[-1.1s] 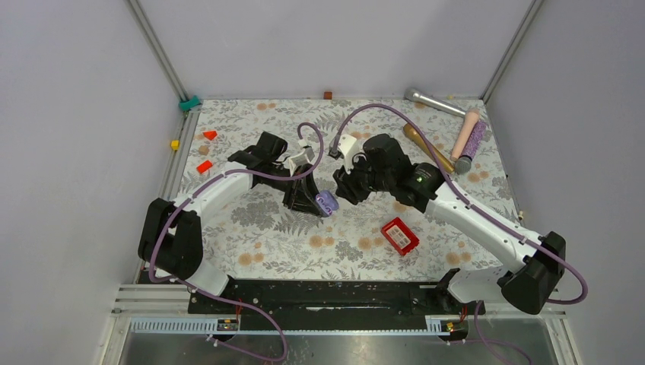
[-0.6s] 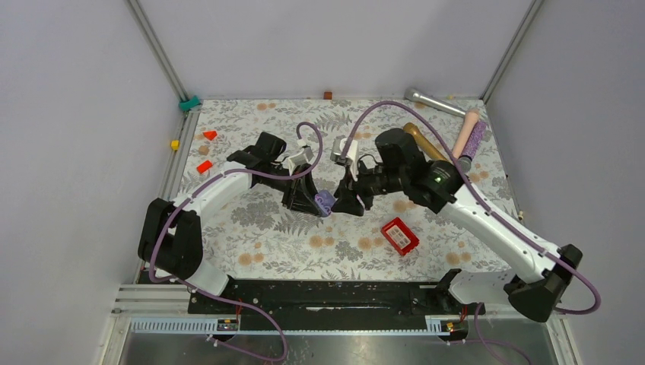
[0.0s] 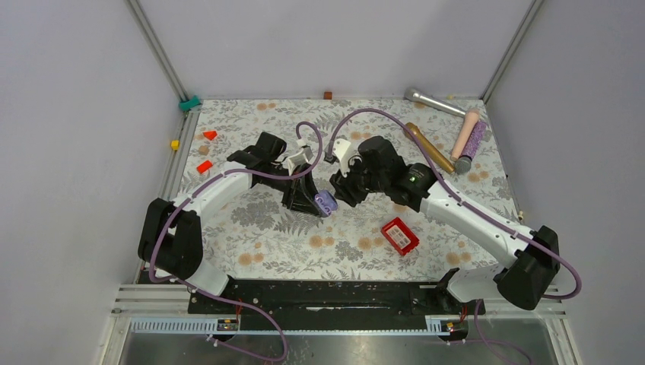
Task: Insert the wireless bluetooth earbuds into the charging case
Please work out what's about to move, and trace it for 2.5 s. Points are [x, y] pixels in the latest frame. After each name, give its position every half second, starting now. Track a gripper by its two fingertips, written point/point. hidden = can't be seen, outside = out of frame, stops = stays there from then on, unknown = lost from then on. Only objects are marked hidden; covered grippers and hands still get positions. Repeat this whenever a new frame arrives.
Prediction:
lavender earbud charging case: [326, 203] [330, 203] [338, 198] [349, 189] [348, 190] [340, 187]
robot's left gripper: [325, 208]/[323, 213] [325, 209]/[322, 214] [338, 204]/[340, 206] [349, 195]/[352, 194] [350, 192]/[364, 187] [337, 192]/[353, 191]
robot's right gripper: [335, 196]/[341, 185] [333, 205]/[338, 187] [384, 165]/[411, 145] [391, 160]/[419, 143] [390, 160]/[419, 143] [395, 159]/[424, 142]

